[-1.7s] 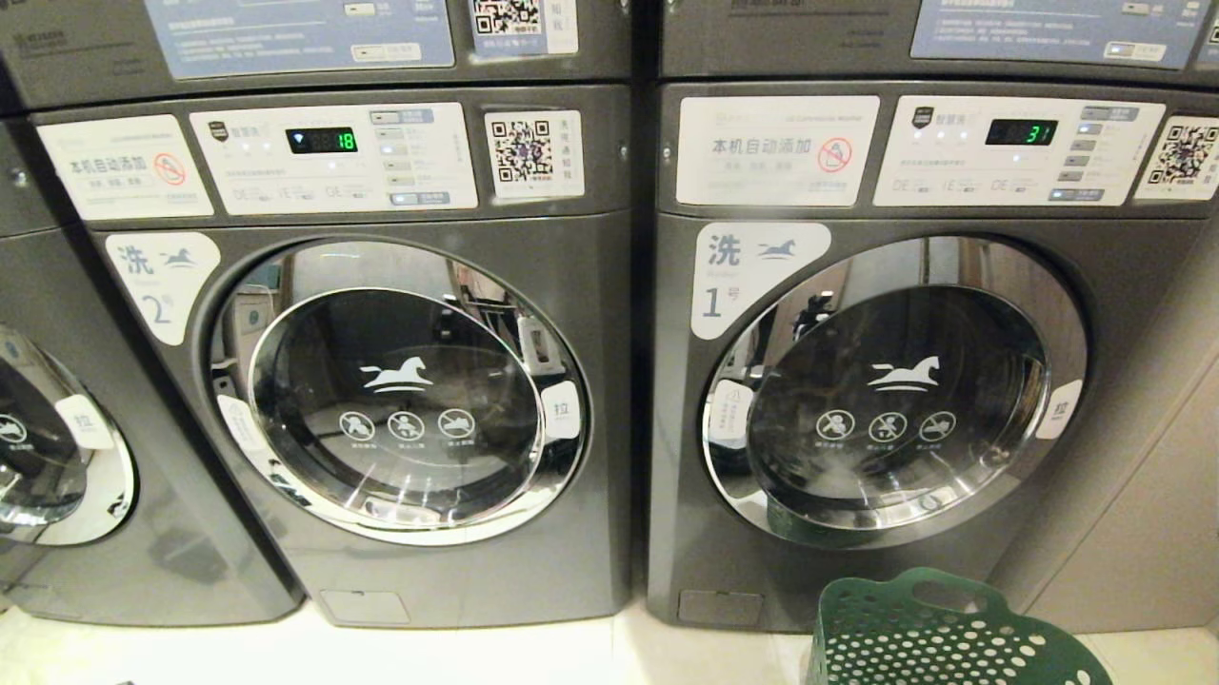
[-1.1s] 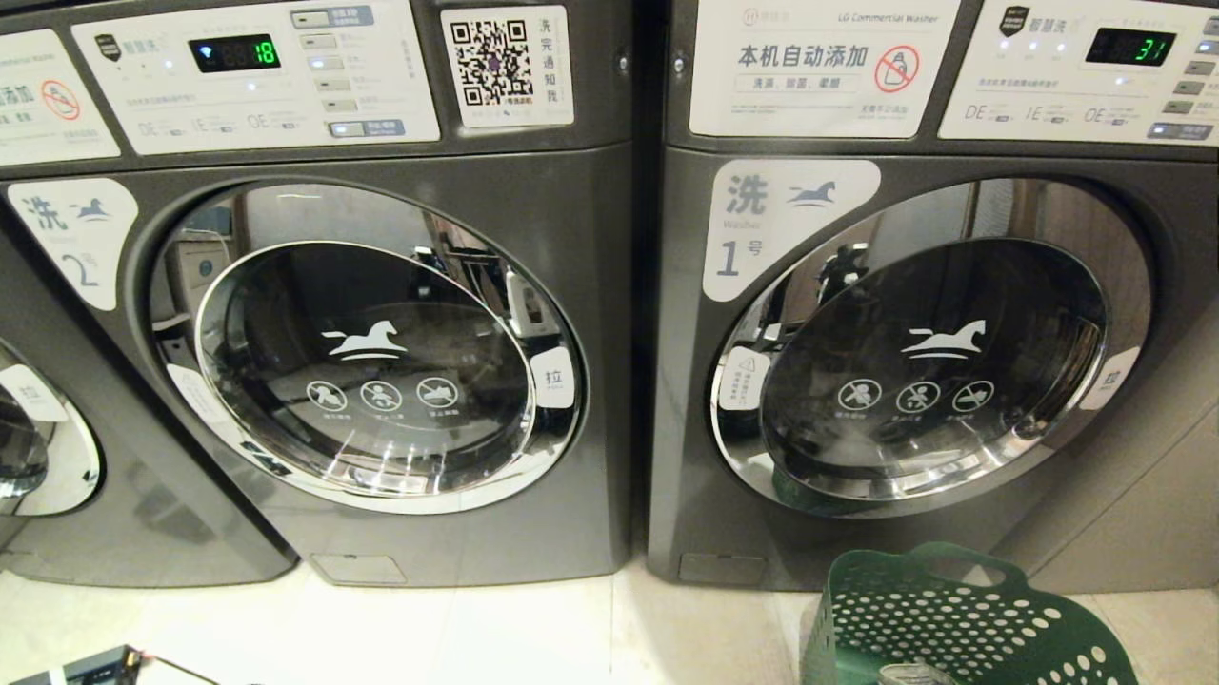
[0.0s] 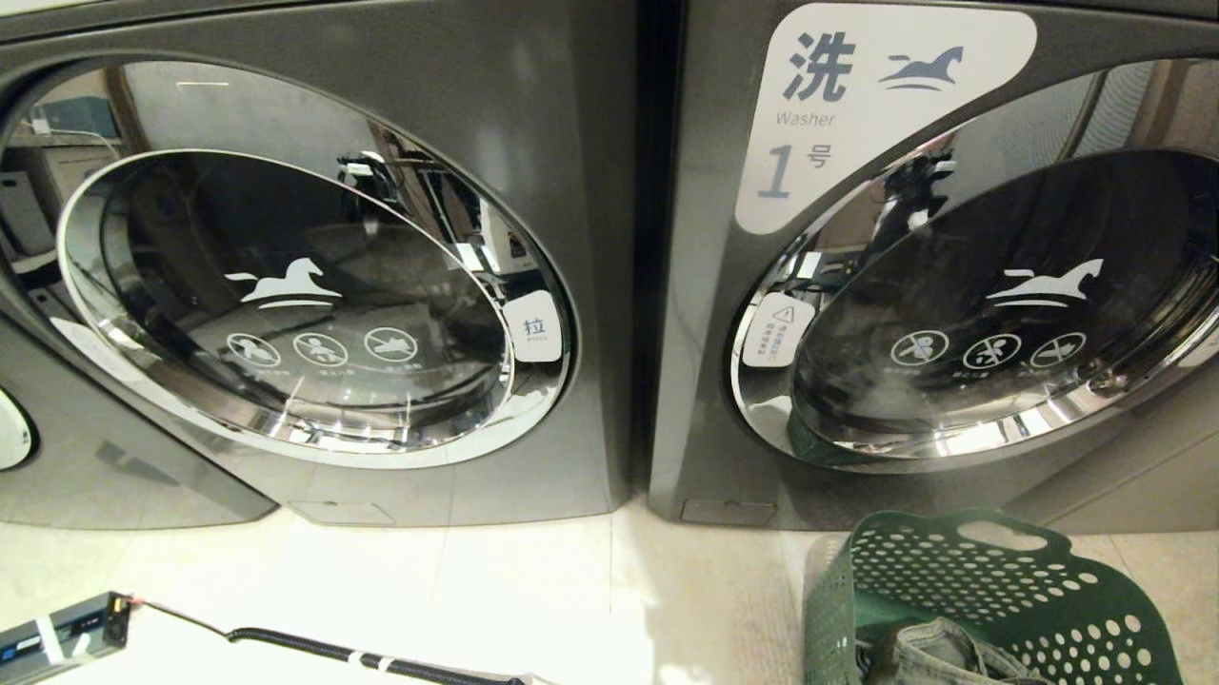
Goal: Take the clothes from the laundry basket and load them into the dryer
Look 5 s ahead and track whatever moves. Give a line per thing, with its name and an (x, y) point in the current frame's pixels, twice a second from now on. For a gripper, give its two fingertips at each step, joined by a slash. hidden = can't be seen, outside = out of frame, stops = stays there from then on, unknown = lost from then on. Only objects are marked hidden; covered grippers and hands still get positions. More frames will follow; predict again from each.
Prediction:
grey-green denim shorts: (943, 660) (961, 651) stops
robot's right gripper: outside outside outside outside outside (1043, 604)/(1048, 607) (1003, 580)/(1056, 614) (999, 579)/(1075, 638) (994, 603)/(1078, 675) (981, 603)/(1063, 678) (977, 616)/outside

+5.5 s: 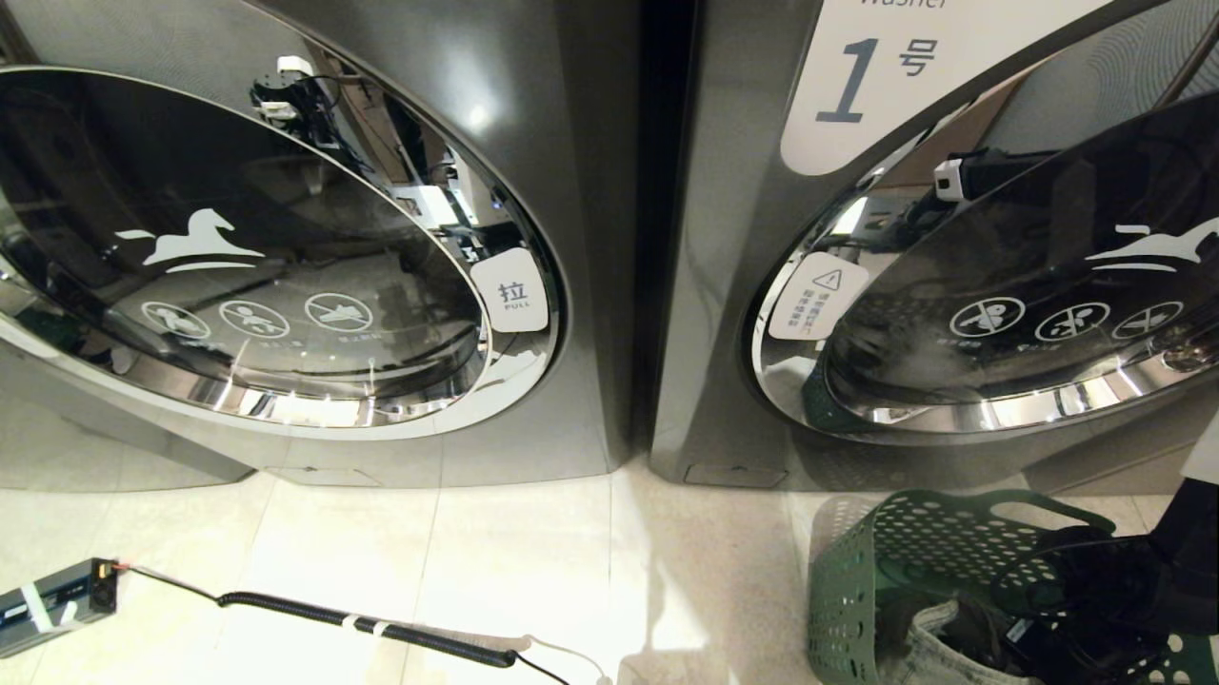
grey-green denim shorts: (968, 645) (976, 645) (1013, 637) (1054, 624) (1055, 614) (1011, 618) (1013, 620) (1015, 620) (1007, 626) (996, 633) (992, 639)
robot's right gripper: (1002, 650)/(1030, 676) (1021, 663)/(1026, 668) (1088, 649)/(1095, 654) outside outside outside stops

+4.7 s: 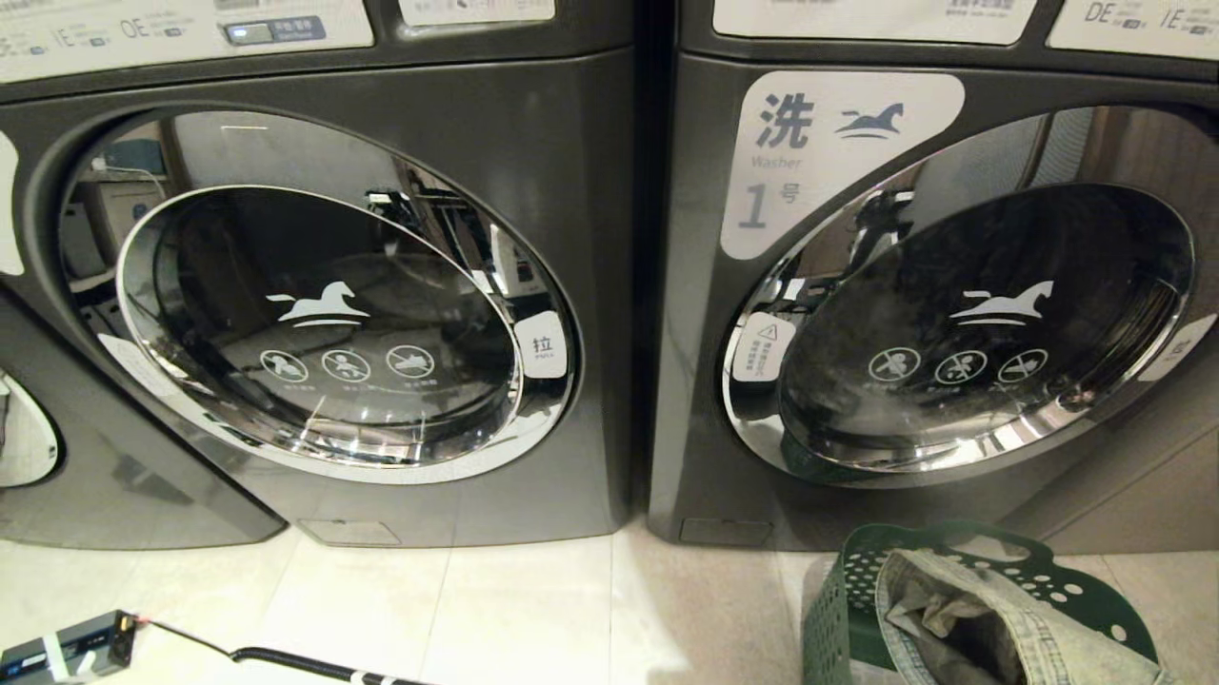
grey-green denim shorts: (994, 636) (991, 643) (990, 649) (977, 659) (975, 662) (992, 668) (987, 676) (985, 680) (981, 681) (988, 680) (994, 680)

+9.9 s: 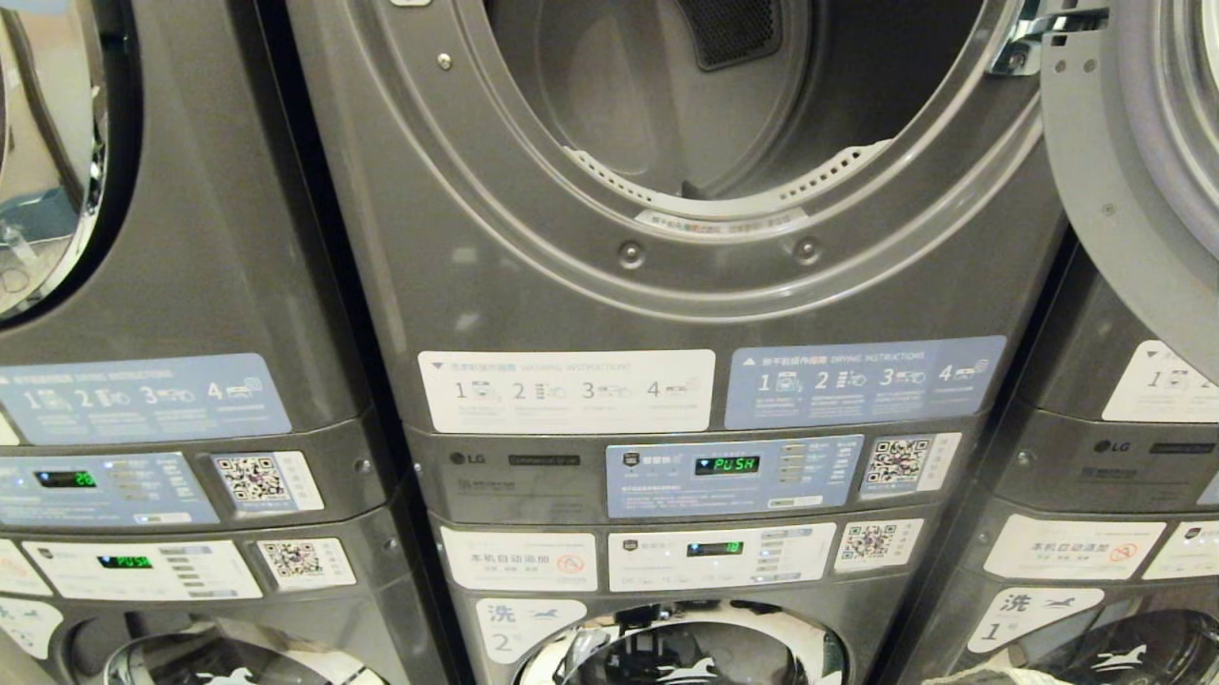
grey-green denim shorts: (1000, 681) (1000, 681) (1000, 681) (1000, 681) (1000, 682) (1000, 683) (1005, 655) (1019, 584) (969, 470) (790, 284) (747, 208)
robot's right gripper: outside outside outside outside outside outside outside outside (1071, 35)/(1072, 30) outside outside

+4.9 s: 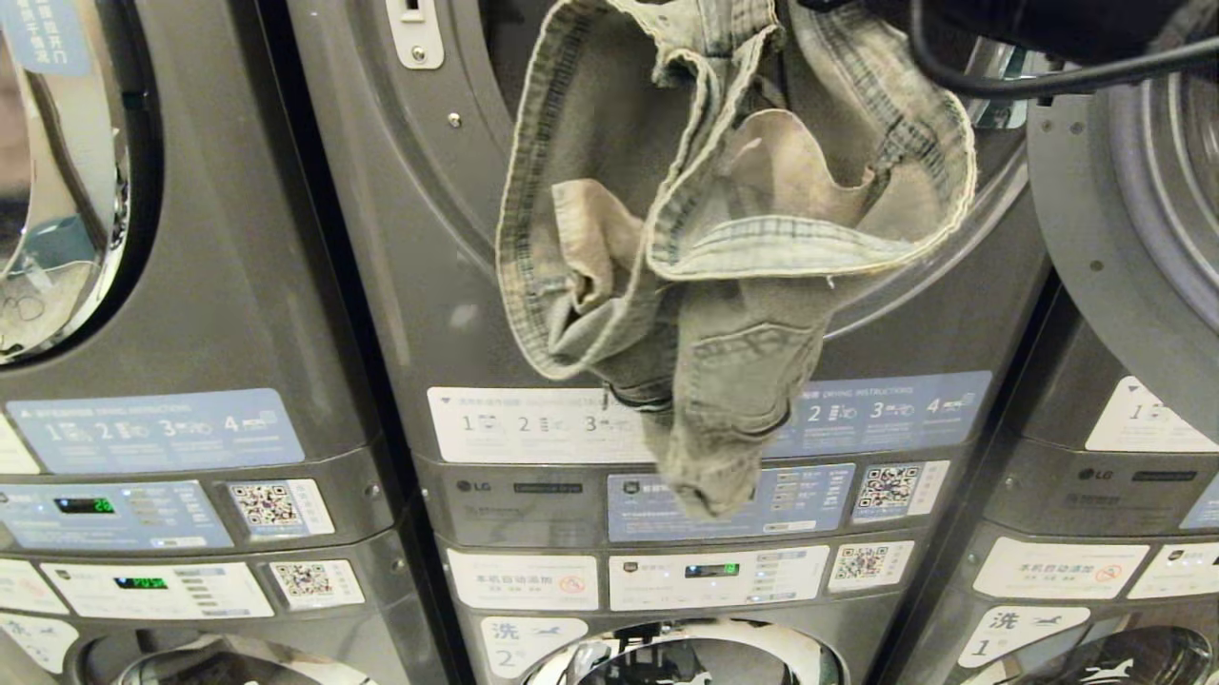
grey-green denim shorts: (728, 219) (801, 179) (892, 187) (985, 280) (832, 165) (891, 214) (905, 264) (896, 284) (910, 315) (921, 343) (930, 352)

